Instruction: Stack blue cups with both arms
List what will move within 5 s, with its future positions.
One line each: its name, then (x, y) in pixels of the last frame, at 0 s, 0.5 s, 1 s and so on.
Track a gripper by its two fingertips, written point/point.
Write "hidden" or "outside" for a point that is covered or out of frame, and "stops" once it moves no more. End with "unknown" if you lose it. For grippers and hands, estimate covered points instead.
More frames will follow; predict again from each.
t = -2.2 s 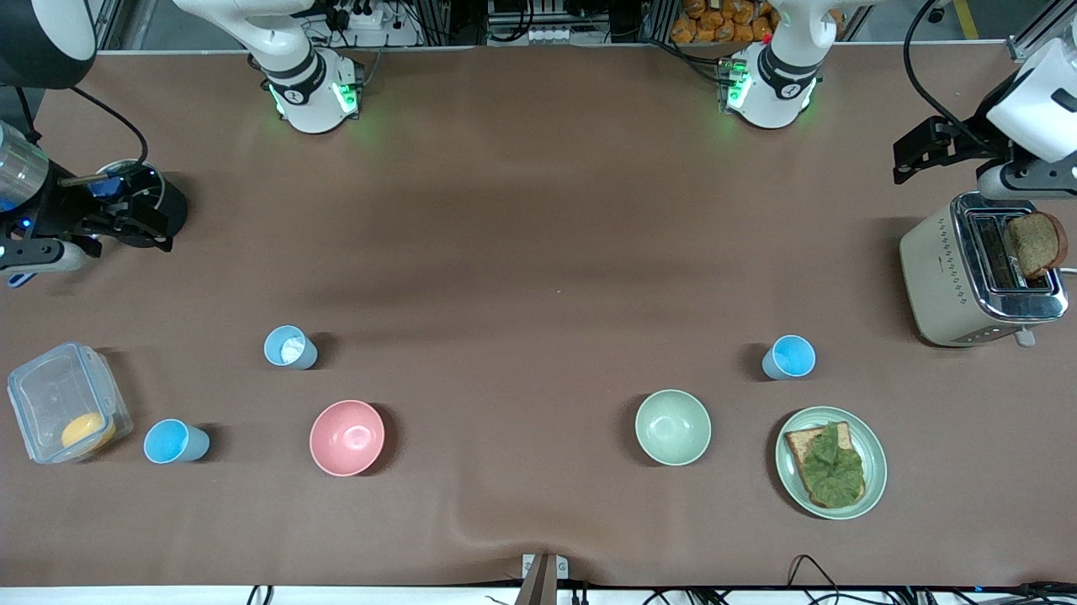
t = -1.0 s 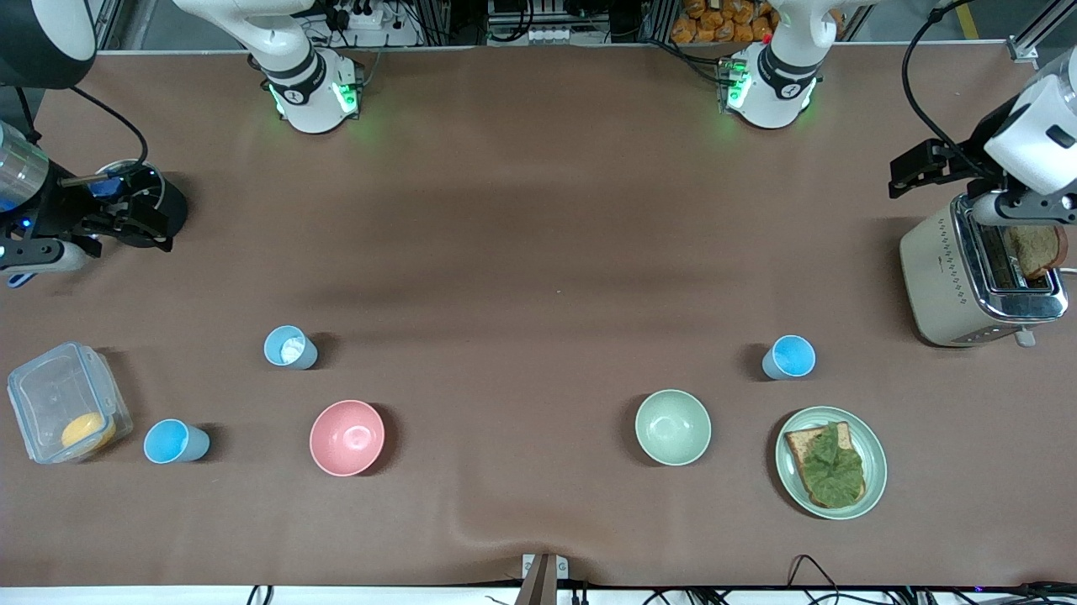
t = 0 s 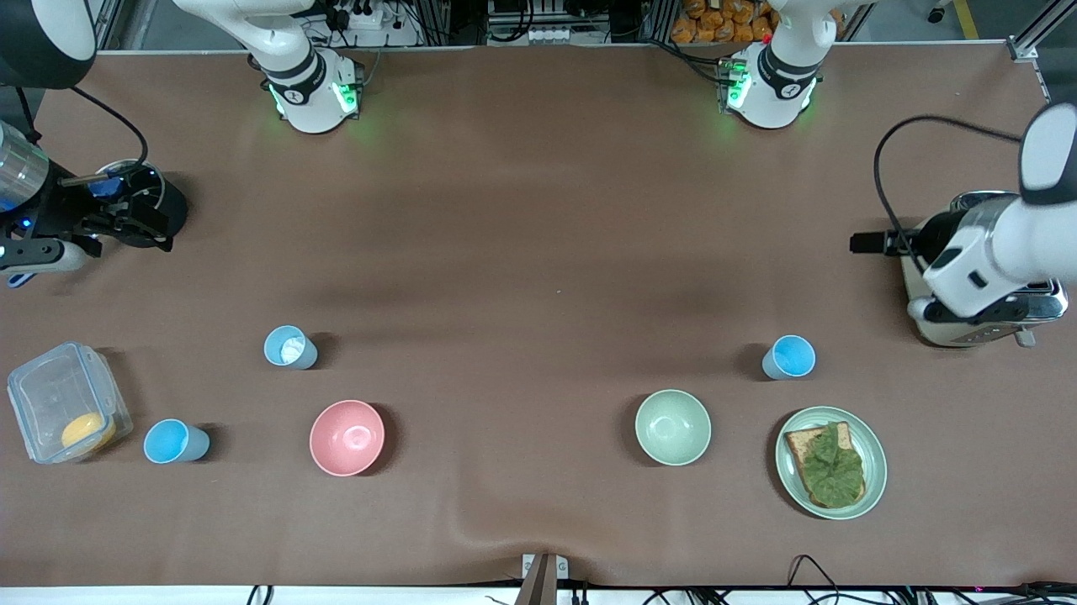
robot's left gripper: (852, 246)/(909, 245) (846, 272)/(890, 265) (825, 275)/(869, 269) (822, 280)/(866, 274) (814, 289)/(856, 283) (803, 294)/(845, 289) (828, 318)/(873, 313) (821, 348)/(871, 349) (811, 367)/(860, 364) (789, 367)/(837, 363) (776, 372)/(822, 366)
robot's right gripper: (102, 250)/(167, 245) (102, 250)/(167, 245) (102, 250)/(167, 245) (102, 249)/(167, 245) (102, 249)/(167, 245) (102, 249)/(167, 244) (102, 249)/(167, 244) (102, 249)/(167, 244) (137, 268)/(198, 262) (244, 324)/(297, 320) (273, 345)/(321, 341)

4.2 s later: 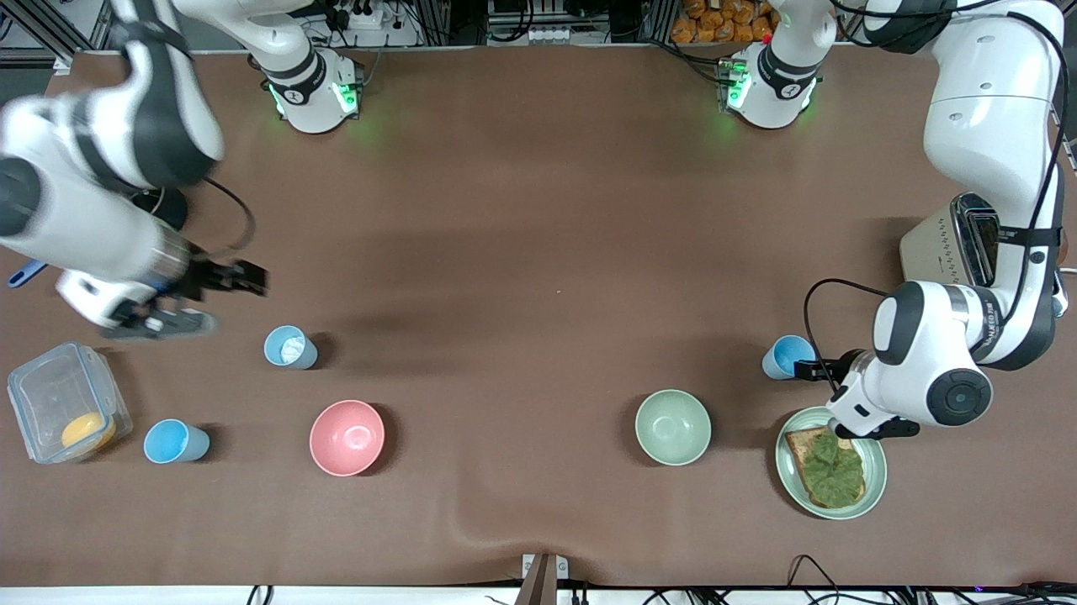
blue cup with white contents: (289, 348) (292, 349) (295, 349) (321, 343) (381, 328) (445, 312) (517, 295) (528, 292) stops
robot's left gripper: (801, 366)/(850, 363) (781, 369)/(829, 365) (772, 372)/(819, 366) (771, 370)/(817, 364) (773, 371)/(819, 365) (776, 371)/(813, 363) (778, 370)/(807, 363) (780, 369)/(803, 363) (784, 368)/(797, 364) (790, 367)/(795, 366) (796, 369)/(798, 368)
robot's right gripper: (203, 295)/(260, 290) (262, 341)/(311, 336) (278, 348)/(320, 344) (304, 347)/(309, 346) (328, 332)/(329, 332) (480, 296)/(481, 296) (529, 291)/(530, 292) (528, 295)/(547, 300) (443, 292)/(492, 301) (275, 317)/(332, 313) (187, 281)/(246, 273)

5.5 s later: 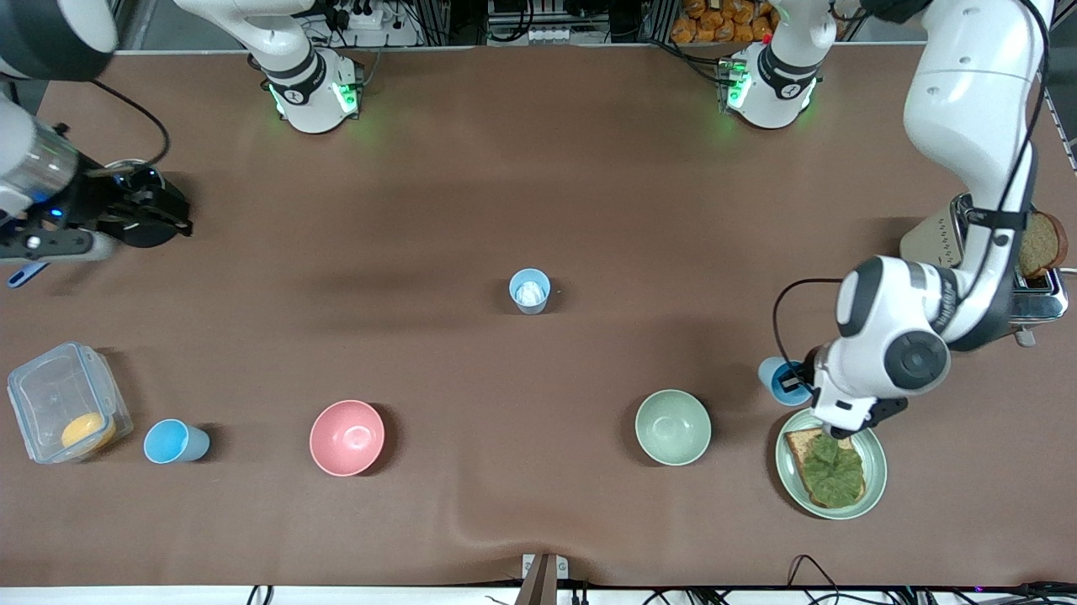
empty blue cup: (784, 380) (735, 361) (712, 356) (722, 378) (660, 371) (581, 331) (558, 307) (534, 283) stops
robot's left gripper: (795, 372)/(797, 371) (744, 356)/(746, 354) (718, 350)/(720, 349) (725, 372)/(727, 371) (667, 369)/(668, 367) (579, 320)/(581, 319) (548, 287)/(550, 285) (545, 273)/(547, 271) (544, 270)/(546, 269) (546, 271)/(548, 270) (528, 282)/(550, 266)
robot's right gripper: (127, 234)/(190, 230) (106, 234)/(165, 230) (103, 238)/(165, 232) (101, 239)/(166, 232) (107, 241)/(172, 234) stops

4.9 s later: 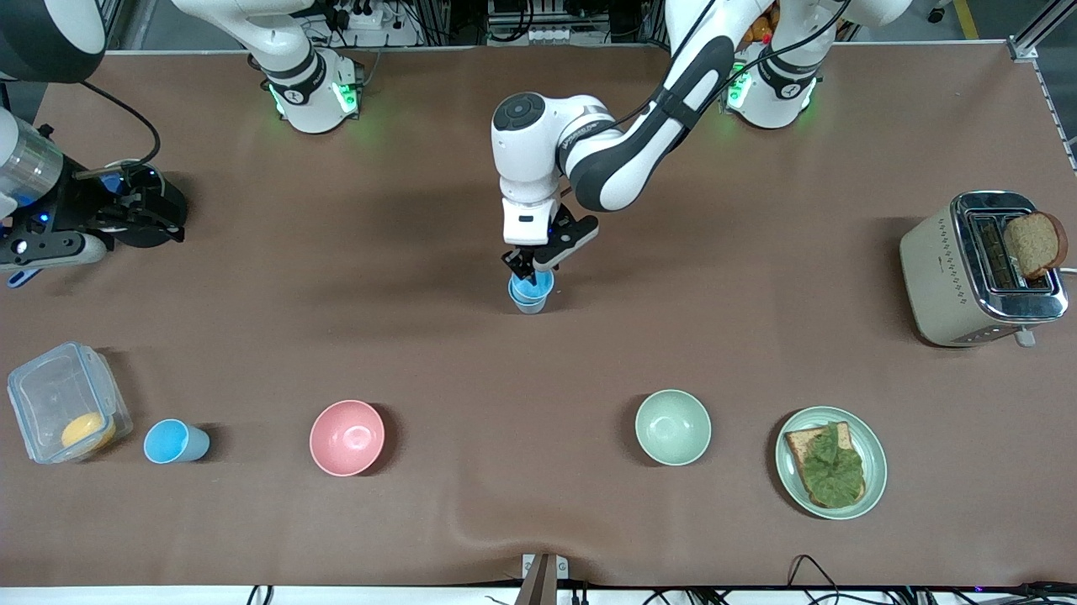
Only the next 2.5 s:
robot's left gripper: (531, 280)/(550, 266) (531, 293)/(570, 266) (618, 318)/(660, 282) (787, 301)/(839, 265) (880, 257)/(942, 237) (912, 239)/(982, 234)

